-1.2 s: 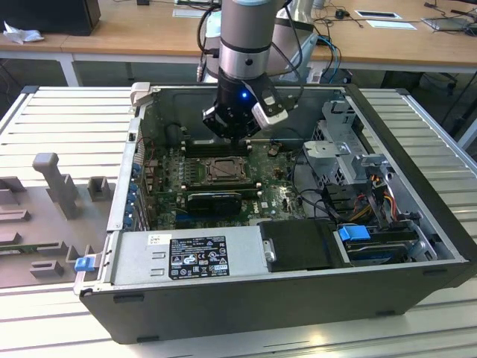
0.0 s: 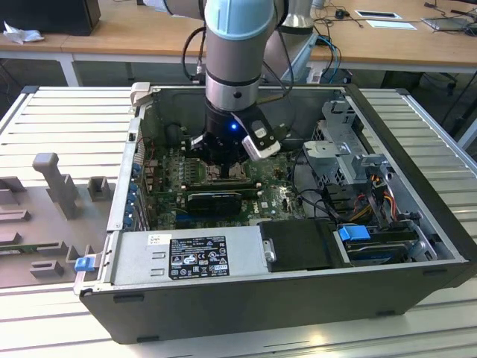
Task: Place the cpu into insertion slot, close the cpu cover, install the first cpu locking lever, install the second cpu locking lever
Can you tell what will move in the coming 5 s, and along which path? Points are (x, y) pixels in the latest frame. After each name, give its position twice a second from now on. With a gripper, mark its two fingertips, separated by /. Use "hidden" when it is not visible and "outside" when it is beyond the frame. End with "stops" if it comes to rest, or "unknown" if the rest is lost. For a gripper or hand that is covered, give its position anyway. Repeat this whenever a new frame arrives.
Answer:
gripper: (225, 176)/(225, 176) (219, 177)/(219, 177) (216, 177)/(216, 177) (213, 178)/(213, 178) (211, 179)/(211, 179) (209, 178)/(209, 178) stops

